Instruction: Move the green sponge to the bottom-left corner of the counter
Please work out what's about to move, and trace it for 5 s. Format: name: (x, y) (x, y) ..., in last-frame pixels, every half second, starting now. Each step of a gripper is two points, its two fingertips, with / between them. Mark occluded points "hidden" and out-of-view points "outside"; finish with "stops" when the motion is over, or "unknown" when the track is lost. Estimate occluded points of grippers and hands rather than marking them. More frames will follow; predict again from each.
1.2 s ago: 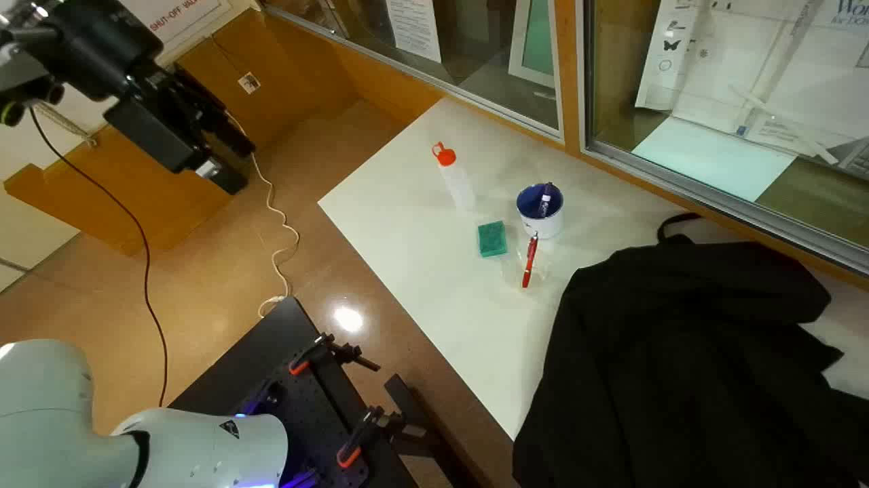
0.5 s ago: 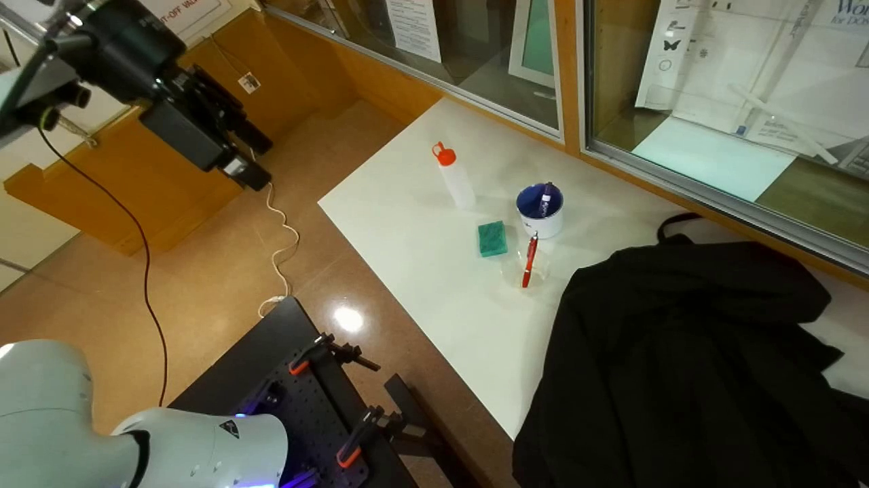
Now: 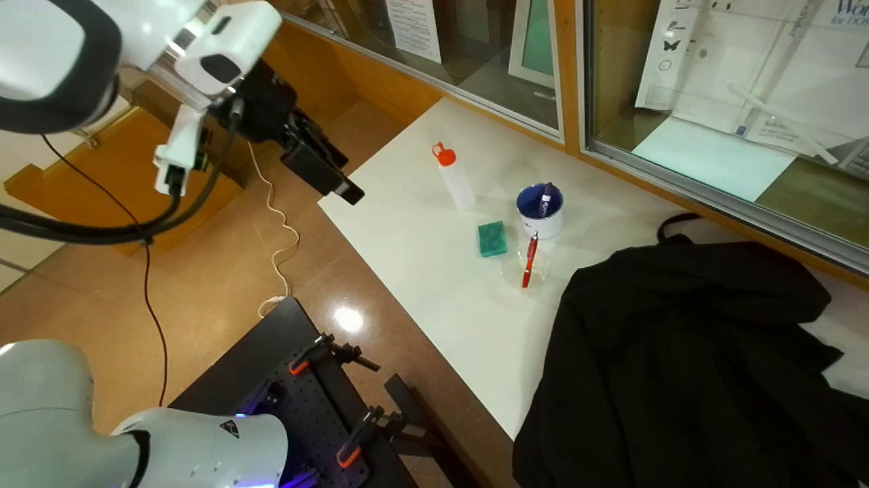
green sponge: (492, 239) (492, 239) (492, 239) (492, 239) (492, 239) (492, 239) (492, 239) (492, 239) (483, 239) (448, 236) (398, 227)
gripper: (359, 194)/(344, 163) (412, 226)/(392, 194) (435, 240)/(417, 209) (442, 248)/(426, 214) (459, 253)/(444, 220) (473, 255)/(459, 224) (489, 258)/(475, 228) (495, 253)/(489, 239) (491, 243)/(490, 241) (447, 251)/(446, 249) (398, 235)/(397, 234)

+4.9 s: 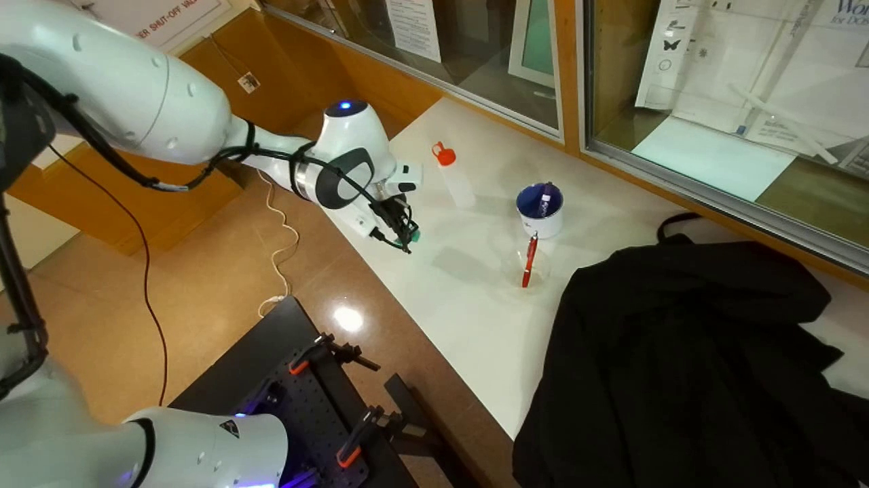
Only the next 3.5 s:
green sponge: (406, 233) (377, 209) (367, 193) stops
gripper: (408, 241)/(407, 240) (377, 214)/(375, 214) (369, 195)/(367, 194) (371, 191)/(369, 191) (375, 192)/(370, 192) (380, 186)/(358, 184) (378, 167)/(350, 165) (379, 161)/(353, 157)

